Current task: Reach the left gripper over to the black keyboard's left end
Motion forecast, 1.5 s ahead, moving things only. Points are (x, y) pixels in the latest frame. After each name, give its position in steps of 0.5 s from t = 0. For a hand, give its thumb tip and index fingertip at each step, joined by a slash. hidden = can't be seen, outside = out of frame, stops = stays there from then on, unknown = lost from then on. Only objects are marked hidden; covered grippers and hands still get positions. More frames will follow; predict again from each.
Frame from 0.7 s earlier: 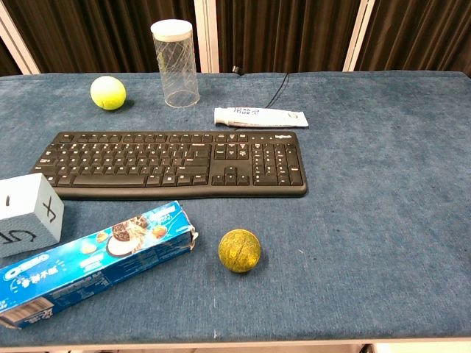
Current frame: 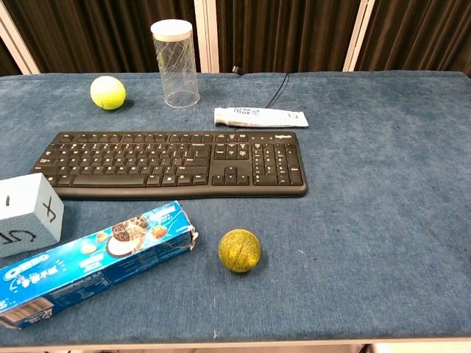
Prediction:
five-fingered robot hand: outside (68, 110)/(104, 113) (74, 120)/(108, 123) (80, 131)/(112, 135)

